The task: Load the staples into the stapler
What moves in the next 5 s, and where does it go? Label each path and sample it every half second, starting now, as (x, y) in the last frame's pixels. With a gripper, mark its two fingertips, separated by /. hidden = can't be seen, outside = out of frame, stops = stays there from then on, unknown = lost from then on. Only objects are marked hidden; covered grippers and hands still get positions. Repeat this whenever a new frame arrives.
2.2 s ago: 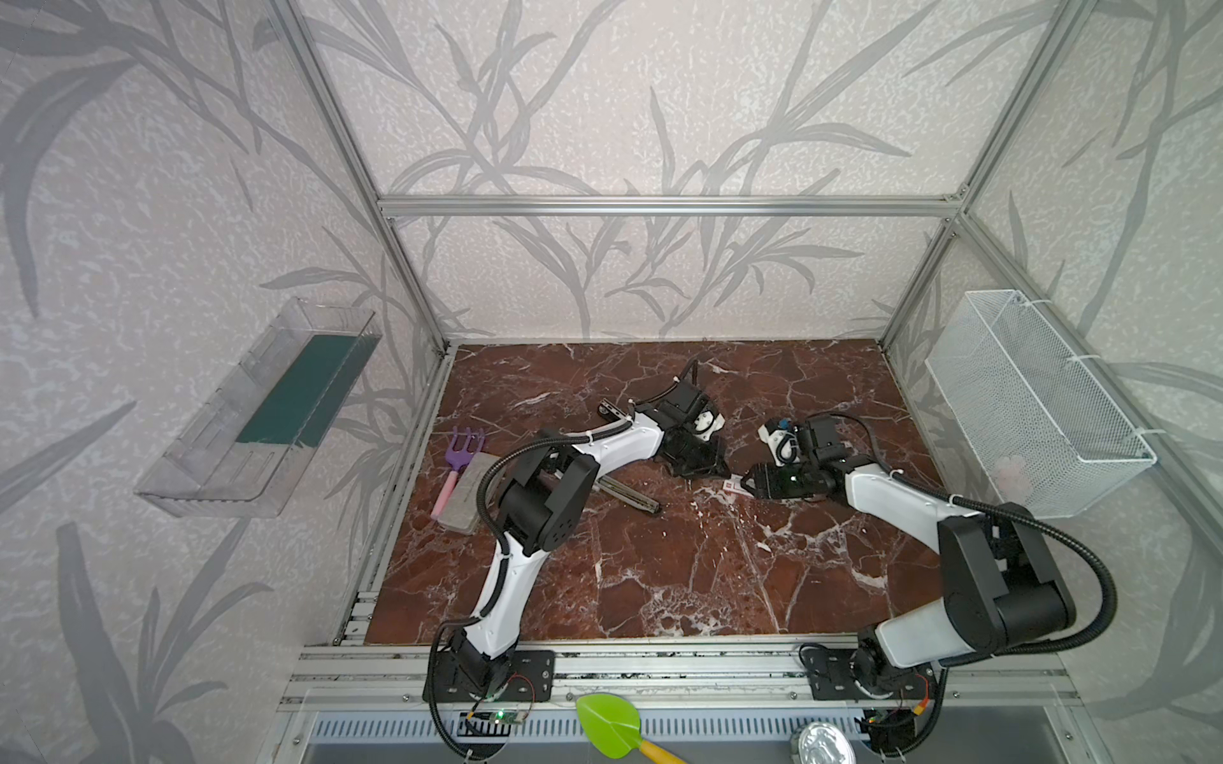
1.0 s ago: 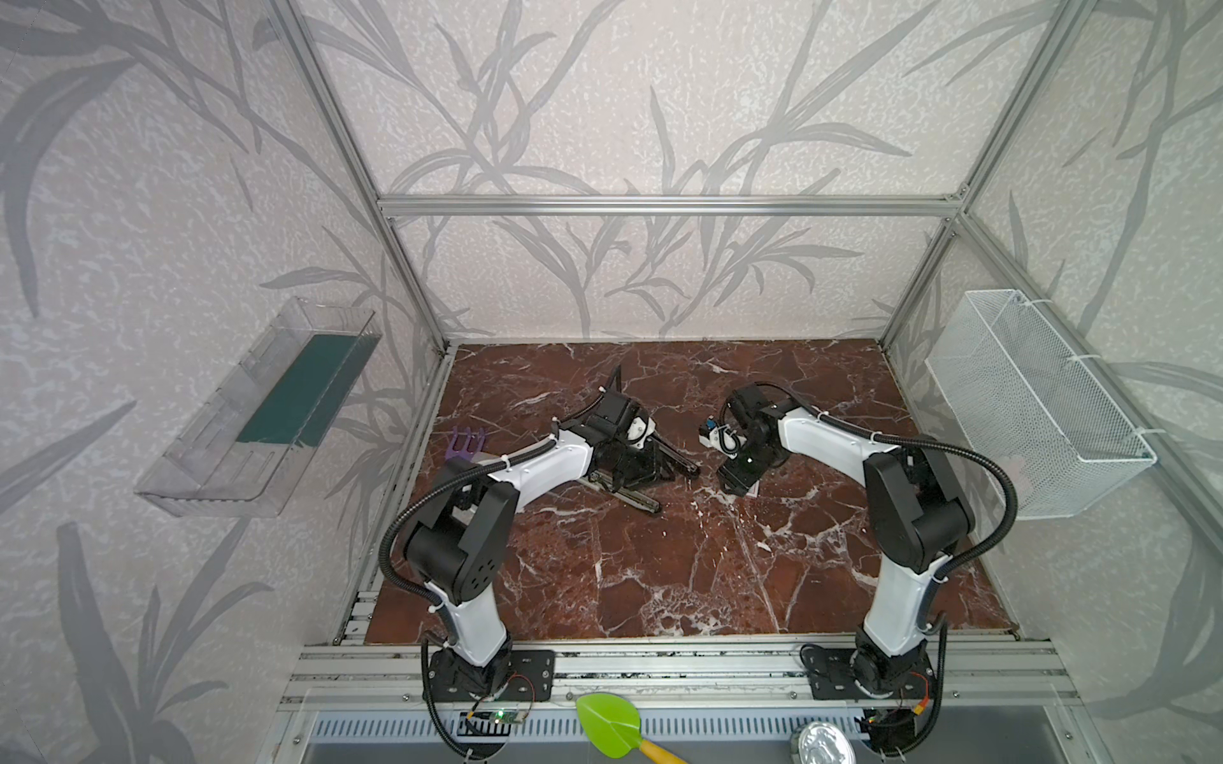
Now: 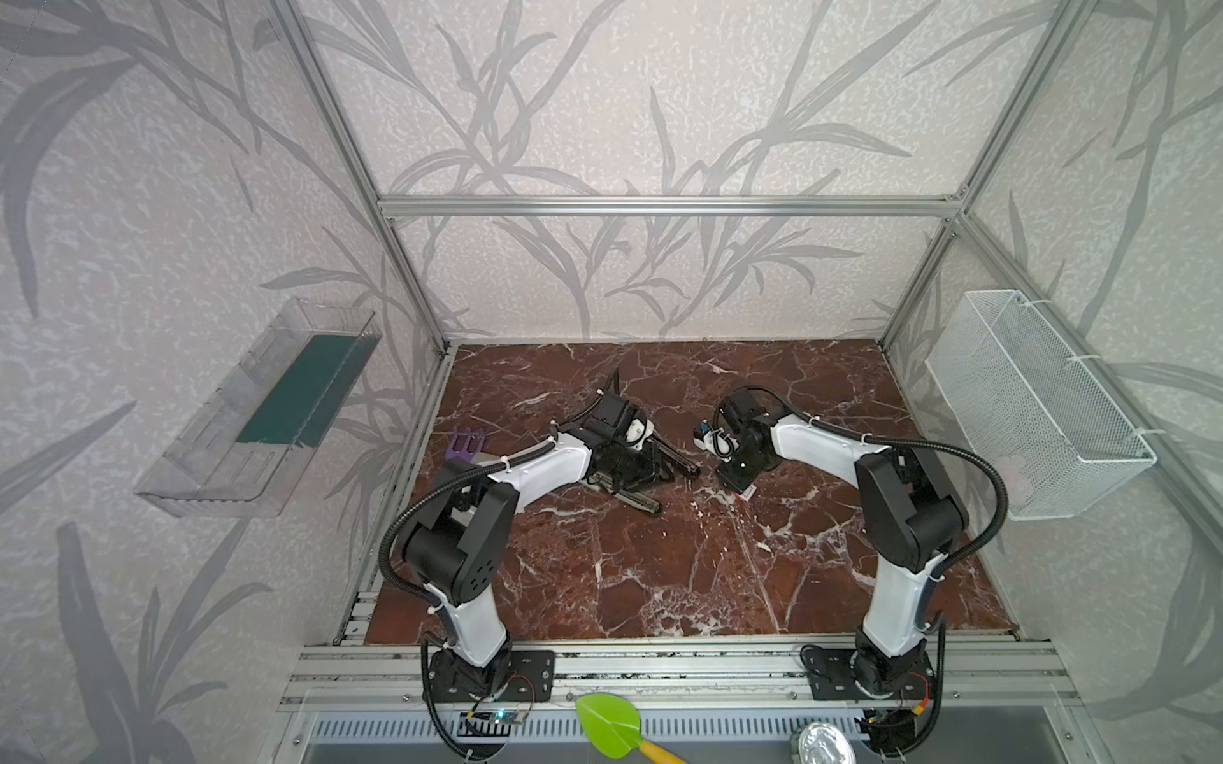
small white staple box: (740, 487) (734, 484) (713, 485) (701, 487) (701, 487) (701, 488) stops
left gripper: (661, 485)/(673, 478) (661, 485)/(673, 478) (673, 476)/(682, 468) (680, 487)/(688, 474) (682, 491)/(690, 476) (683, 492)/(691, 477) (684, 493)/(692, 478) (686, 493)/(694, 479) (690, 497)/(697, 483) (693, 499)/(700, 488) (696, 502)/(701, 493)
right gripper: (734, 493)/(720, 481) (731, 494)/(719, 483) (713, 499)/(705, 489) (701, 506)/(699, 493) (701, 506)/(699, 493) (700, 507)/(699, 494) stops

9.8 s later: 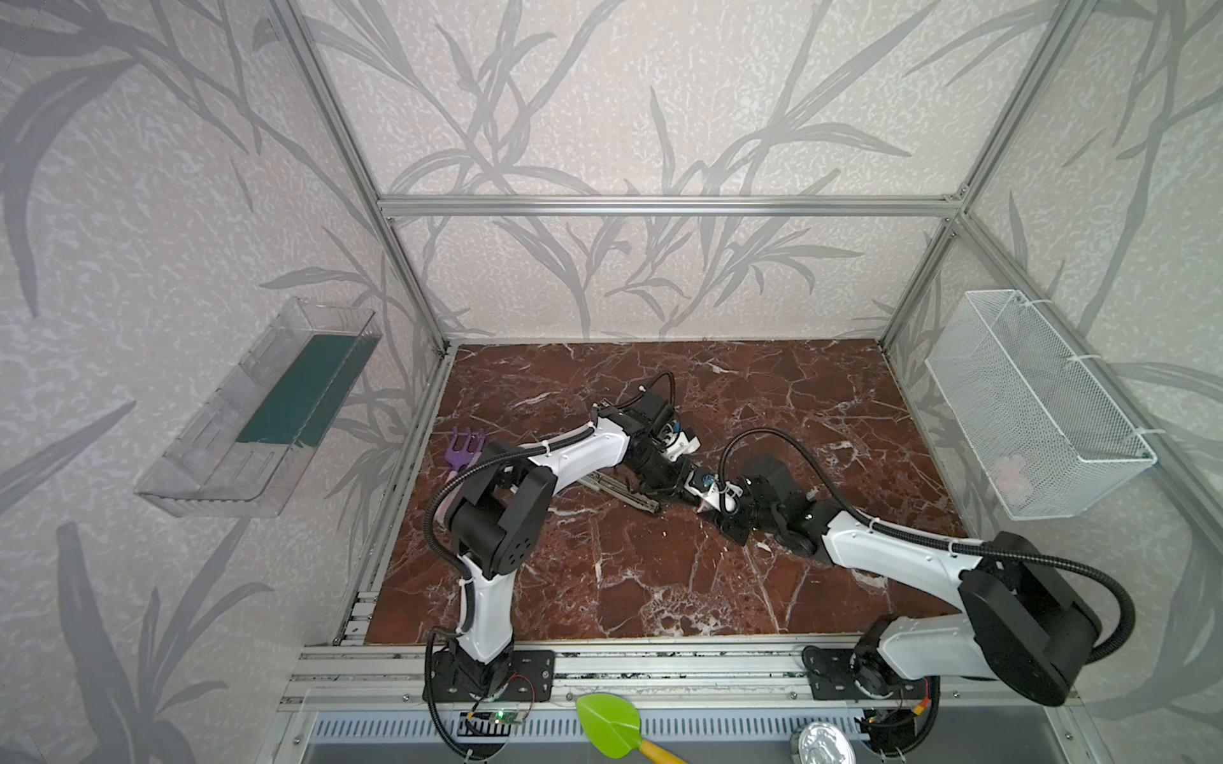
small white staple box: (705, 497) (707, 499) (707, 499) (720, 485) (733, 471) (762, 487) (761, 495) (752, 494) (740, 491) stops
right gripper: (701, 516)/(703, 502) (703, 520)/(705, 506) (703, 520)/(705, 506) (715, 500)/(712, 486) (728, 480)/(719, 466) (765, 486)/(753, 478) (766, 501)/(753, 492) (756, 496)/(744, 488) (744, 486)/(733, 480) (747, 489)/(737, 482) (753, 493)/(745, 483)

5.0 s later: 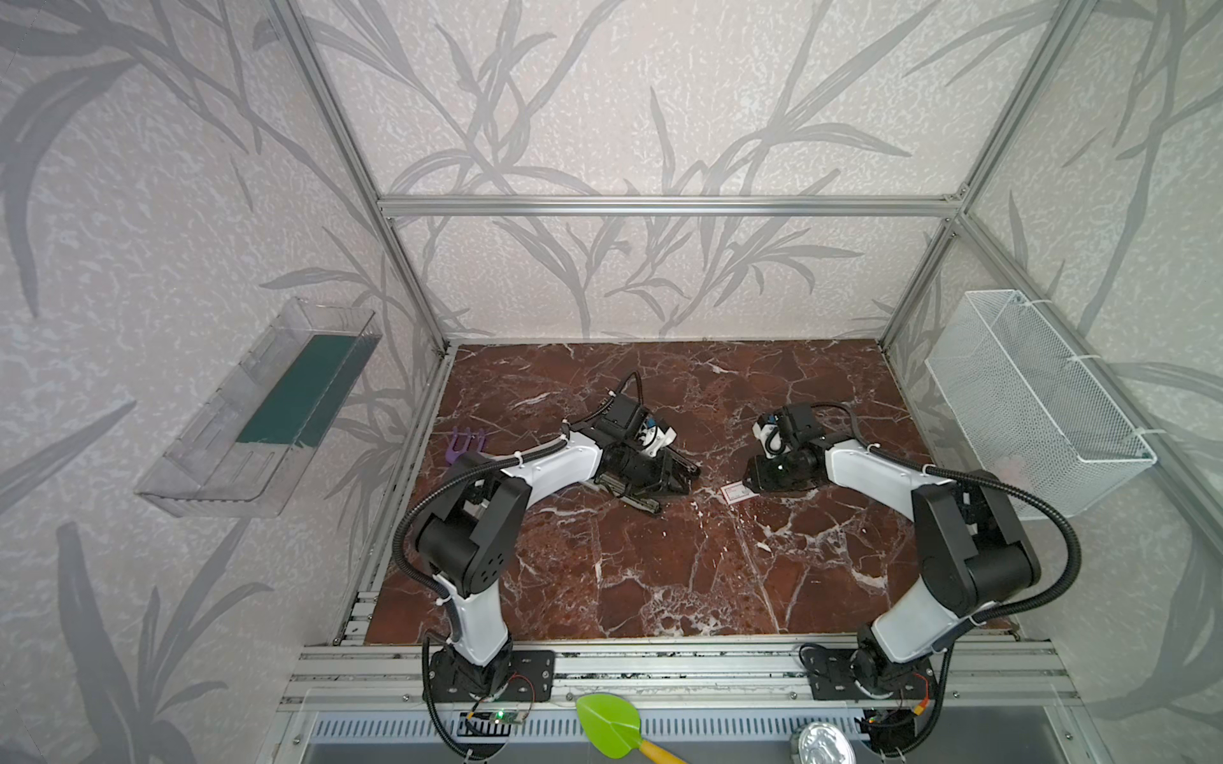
small white staple box: (738, 491) (730, 493) (730, 493) (730, 493) (730, 493) (728, 502) (726, 512) (726, 513) (722, 507) (707, 492) (701, 491)
right gripper: (753, 493)/(745, 483) (743, 499)/(738, 489) (740, 495)/(734, 485) (726, 506)/(719, 495) (724, 481)/(715, 472) (728, 514)/(719, 502) (725, 517)/(713, 503) (719, 521)/(706, 507) (718, 517)/(709, 502) (703, 511)/(701, 497) (697, 512)/(699, 499)

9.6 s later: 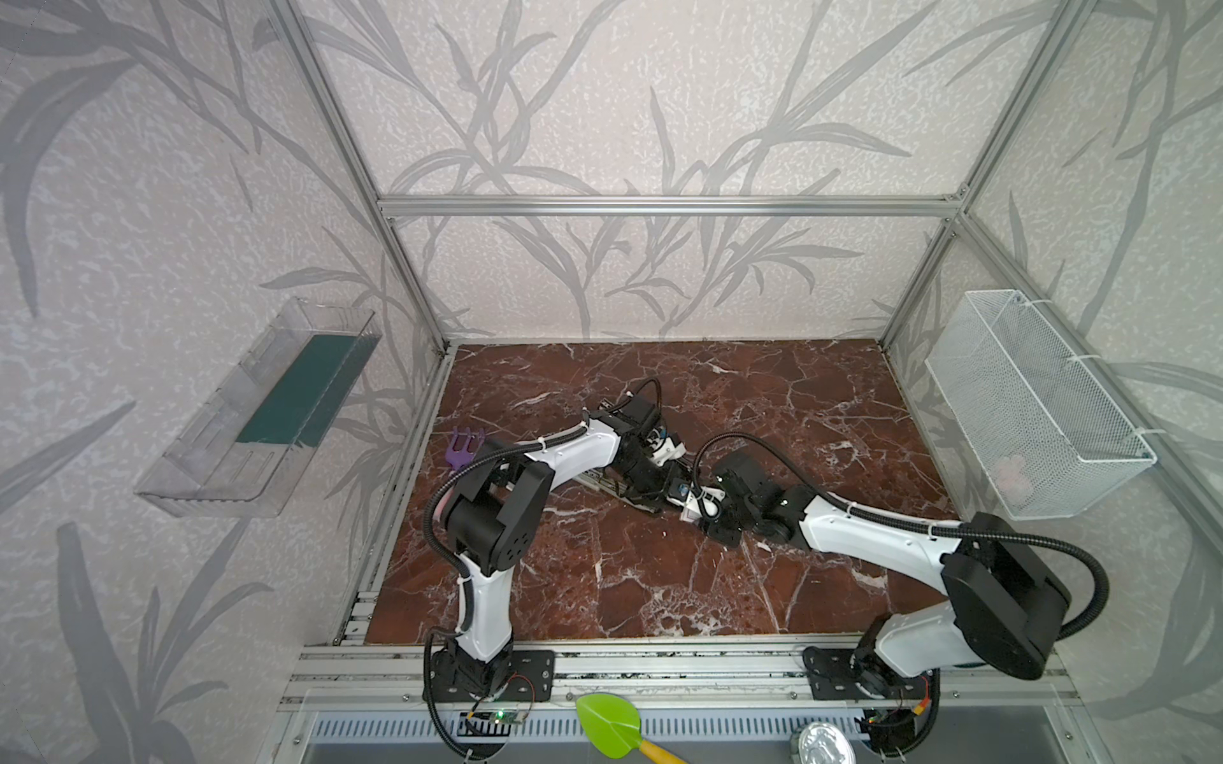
small white staple box: (692, 508) (691, 506) (690, 504) (695, 508) (701, 513) (700, 511) (699, 510) (701, 507) (708, 503) (723, 497) (733, 493)
right gripper: (697, 529)/(696, 514) (699, 528)/(696, 512) (699, 527)/(696, 510) (708, 523)/(705, 509) (719, 518)/(716, 508) (714, 522)/(711, 510) (709, 525)/(707, 511) (711, 523)/(709, 509) (723, 518)/(717, 505) (733, 513)/(729, 500) (741, 509)/(737, 495)

